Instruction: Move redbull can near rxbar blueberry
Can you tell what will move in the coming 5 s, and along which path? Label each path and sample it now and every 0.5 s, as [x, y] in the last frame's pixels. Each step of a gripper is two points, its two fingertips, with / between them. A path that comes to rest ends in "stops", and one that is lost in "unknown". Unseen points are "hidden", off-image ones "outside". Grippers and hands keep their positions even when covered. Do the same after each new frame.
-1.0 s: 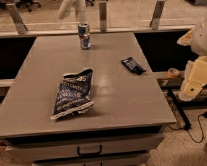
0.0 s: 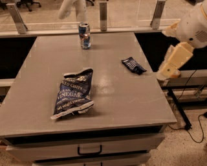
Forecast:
blue and silver Red Bull can: [85, 36] [85, 36] [85, 36] [85, 36] [85, 36] [85, 36] [85, 36] [85, 36] [85, 36] [93, 33] [102, 29]
robot gripper: [160, 77]/[163, 32] [141, 64]/[148, 29] [132, 60]/[142, 29] [124, 55]/[137, 27] [109, 46]/[127, 21] [96, 39]/[114, 18] [88, 36]/[104, 19] [84, 35]/[94, 21] [80, 33]/[85, 23] [89, 30]/[94, 21] [98, 27]/[102, 19]

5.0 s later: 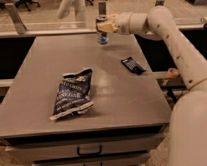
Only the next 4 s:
blue and silver Red Bull can: [102, 29] [110, 35] [118, 40] [124, 45] [124, 47] [120, 47] stops
robot gripper: [98, 27]/[102, 19] [107, 32]/[112, 25] [115, 37]/[121, 30] [121, 42]/[128, 35] [119, 46]/[130, 37] [117, 48]/[131, 34] [117, 47]/[132, 33] [117, 50]/[137, 31] [123, 53]/[145, 32]

